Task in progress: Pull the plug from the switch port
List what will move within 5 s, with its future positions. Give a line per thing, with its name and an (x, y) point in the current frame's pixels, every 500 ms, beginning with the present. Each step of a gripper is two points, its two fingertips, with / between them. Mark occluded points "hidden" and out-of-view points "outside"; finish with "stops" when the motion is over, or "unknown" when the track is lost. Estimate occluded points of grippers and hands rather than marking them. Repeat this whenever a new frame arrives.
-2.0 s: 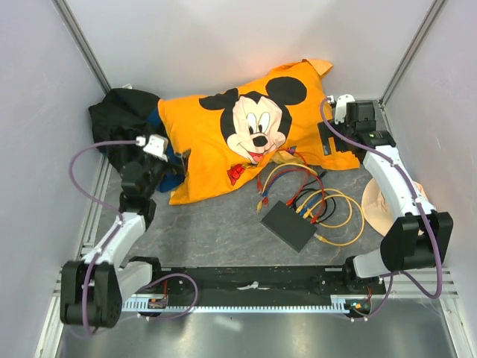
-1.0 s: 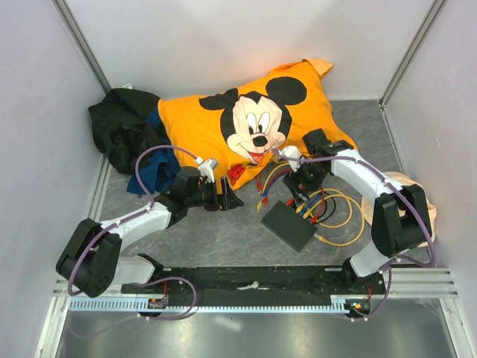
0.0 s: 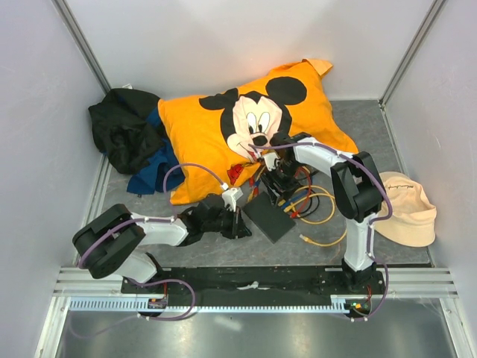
black network switch: (269, 217) (256, 211) (256, 211) (251, 215) (238, 215) (232, 215) stops
red ethernet cable: (292, 173) (286, 172) (286, 172) (283, 173) (279, 178) stops
black ethernet cable: (300, 196) (289, 195) (289, 195) (285, 203) (276, 211) (273, 215) stops
yellow ethernet cable: (312, 204) (301, 204) (301, 204) (297, 212) (281, 224) (274, 230) stops
yellow ethernet cable: (323, 220) (307, 220) (307, 220) (302, 229) (281, 241) (272, 246) stops
robot's left gripper: (252, 233)/(252, 233) (243, 210)/(243, 210) (225, 198)/(234, 198) (219, 206)/(227, 206) (211, 199)/(220, 198) (222, 198)/(227, 199) (225, 205)/(225, 205) (225, 202)/(225, 202) (226, 202)/(226, 202) stops
robot's right gripper: (273, 206)/(284, 200) (259, 182)/(273, 174) (269, 207)/(279, 200) (259, 225)/(268, 218) (245, 222)/(254, 213) (251, 178)/(257, 169) (250, 191)/(253, 185) (247, 199)/(251, 195) (244, 200)/(247, 198) stops

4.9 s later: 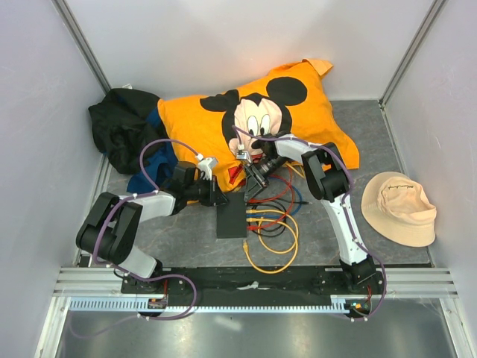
red ethernet cable: (277, 180) (277, 180) (277, 180) (277, 180) (282, 179) (290, 173) (302, 159) (327, 161) (334, 162) stops
robot's right gripper: (246, 201)/(248, 200) (247, 199)/(249, 200) (247, 199)/(249, 199) (249, 200)/(249, 200) (259, 199)/(259, 199) (269, 196)/(269, 196) (285, 170)/(285, 170) (323, 178)/(323, 178) (341, 181)/(341, 181) (341, 176)/(345, 175) (288, 154)/(302, 144)

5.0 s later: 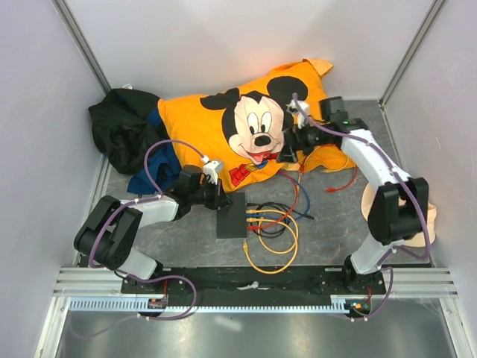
black ethernet cable: (275, 218) (275, 218) (275, 218) (275, 218) (275, 218) (275, 218) (275, 218) (276, 218) (280, 216) (289, 190) (303, 166)
yellow ethernet cable: (274, 230) (274, 230) (274, 230) (274, 230) (274, 230) (274, 230) (274, 230) (274, 230) (276, 228) (283, 212) (288, 204)
yellow ethernet cable: (272, 246) (272, 246) (272, 246) (272, 246) (272, 246) (272, 246) (272, 246) (272, 246) (273, 245) (280, 234) (284, 228)
robot's right gripper: (278, 160)/(290, 150) (254, 191)/(260, 187) (247, 199)/(251, 197) (246, 205)/(248, 204) (246, 204)/(248, 204) (247, 204)/(248, 204) (248, 203)/(249, 203) (249, 203)/(249, 203) (269, 199)/(269, 199) (283, 143)/(283, 143) (310, 108)/(310, 108)

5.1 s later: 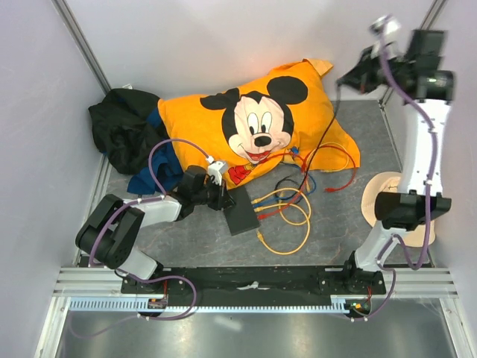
black ethernet cable: (308, 160) (349, 150) (359, 158) (352, 171) (338, 184) (328, 191) (327, 191) (319, 168) (319, 116) (382, 91) (375, 136)
yellow ethernet cable: (288, 204) (293, 197) (294, 195) stops
robot's right gripper: (340, 80)/(340, 80) (423, 41)/(423, 41) (442, 69)/(442, 69) (397, 92)/(397, 92) (353, 131)/(372, 132) (319, 169)/(330, 156) (309, 207)/(315, 194) (307, 192)/(307, 192) (324, 93)/(324, 93) (391, 74)/(391, 74) (364, 142)/(364, 142)

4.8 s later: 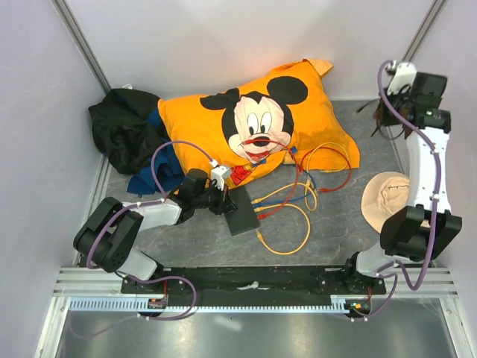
black ethernet cable: (385, 121) (354, 167) stops
yellow ethernet cable: (296, 193) (296, 193) (296, 193) (296, 193) (294, 200) stops
robot's right gripper: (376, 114)/(376, 114) (339, 157)/(359, 156) (282, 152)/(292, 146) (260, 179)/(268, 173) (256, 209)/(263, 202) (254, 191)/(261, 188) (251, 205)/(255, 204) (252, 204)/(255, 205) (251, 205)/(254, 206) stops

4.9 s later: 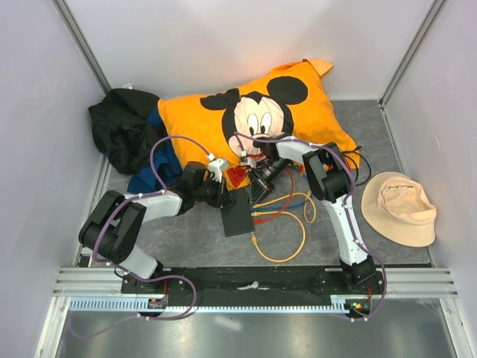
yellow ethernet cable: (294, 203) (295, 204) (299, 209) (302, 213) (298, 208) (275, 189) (268, 170) (266, 113) (311, 91) (357, 125) (362, 152)
robot's right gripper: (251, 207)/(251, 207) (251, 207)/(251, 207) (257, 208)/(257, 208) (268, 212)/(268, 212) (265, 200)/(265, 200) (248, 141)/(248, 141) (255, 114)/(255, 113) (270, 62)/(270, 62) (316, 29)/(316, 29) (371, 74)/(371, 74) (365, 126)/(365, 126)

